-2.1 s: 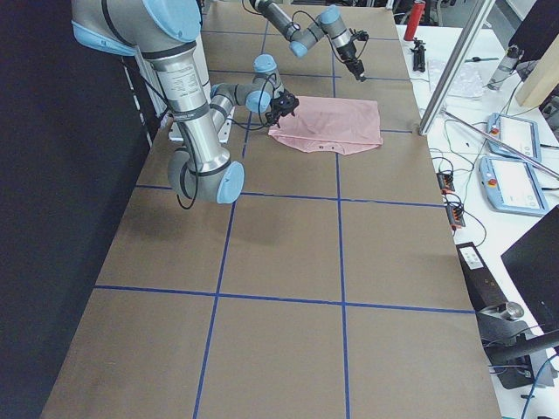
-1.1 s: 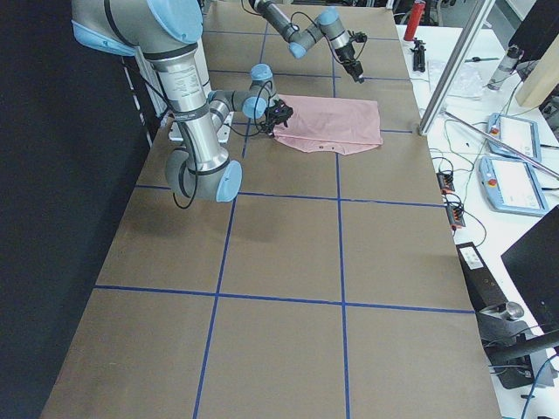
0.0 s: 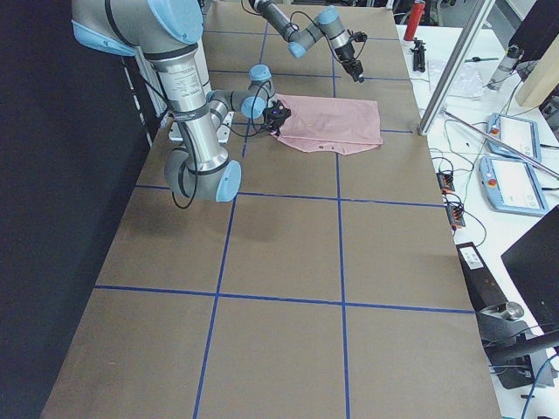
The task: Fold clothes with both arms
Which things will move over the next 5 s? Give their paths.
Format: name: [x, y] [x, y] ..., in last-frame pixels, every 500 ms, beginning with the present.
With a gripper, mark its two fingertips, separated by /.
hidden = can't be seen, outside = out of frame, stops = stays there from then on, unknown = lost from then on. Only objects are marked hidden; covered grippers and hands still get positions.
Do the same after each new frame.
pink shirt: [328, 124] [327, 124] [325, 125] [324, 125] [323, 125] [322, 126] [322, 126] [322, 126] [319, 125] [315, 125] [314, 125]
robot's left gripper: [358, 81]/[363, 82] [356, 82]/[361, 82] [346, 81]/[351, 82] [315, 88]/[319, 88] [291, 94]/[295, 97] [281, 94]/[286, 98] [272, 95]/[276, 100] [271, 96]/[274, 99] [272, 98]/[272, 98] [269, 91]/[269, 91] [263, 84]/[263, 84]
robot's right gripper: [279, 134]/[278, 135] [278, 134]/[278, 134] [276, 133]/[276, 133] [274, 133]/[274, 133] [273, 133]/[273, 134] [273, 132]/[273, 132] [273, 132]/[273, 132] [273, 132]/[273, 132] [273, 133]/[272, 133] [271, 130]/[271, 130] [263, 120]/[263, 121]

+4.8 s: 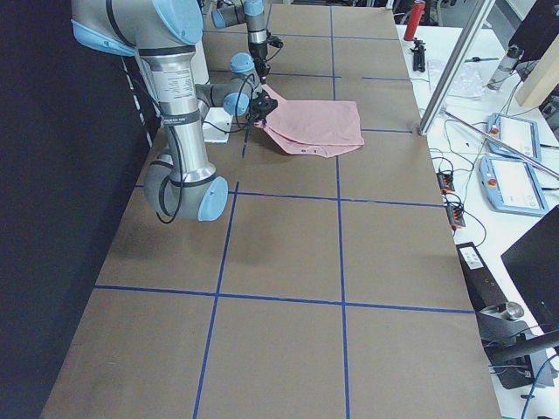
pink shirt: [312, 125] [317, 127] [322, 128] [327, 131] [330, 133] [338, 138] stops
robot's left gripper: [264, 85]/[264, 85] [265, 82]/[265, 82] [307, 78]/[308, 78] [334, 82]/[334, 82] [341, 88]/[341, 88] [354, 89]/[356, 91] [353, 85]/[356, 86] [341, 75]/[342, 76] [339, 38]/[337, 41] outside/[335, 4] outside
robot's right gripper: [265, 123]/[265, 124] [267, 117]/[267, 117] [308, 116]/[307, 116] [340, 123]/[340, 124] [348, 132]/[348, 132] [370, 147]/[368, 150] [378, 131]/[370, 147] [365, 145]/[357, 164] [360, 194]/[358, 218] [350, 249]/[355, 278] [307, 263]/[312, 293]

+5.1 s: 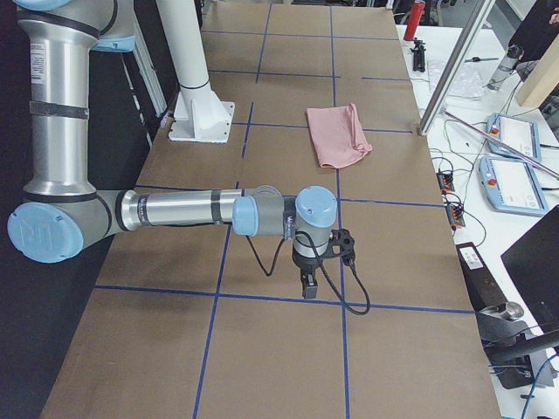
robot's right gripper: [302, 264]/[307, 294] [297, 265]/[302, 294] [292, 261]/[298, 291] [283, 257]/[289, 286] [280, 257]/[286, 286] [284, 257]/[289, 285] [284, 257]/[289, 286] [284, 259]/[289, 288] [285, 259]/[291, 288] [286, 263]/[291, 292] [288, 260]/[295, 289]

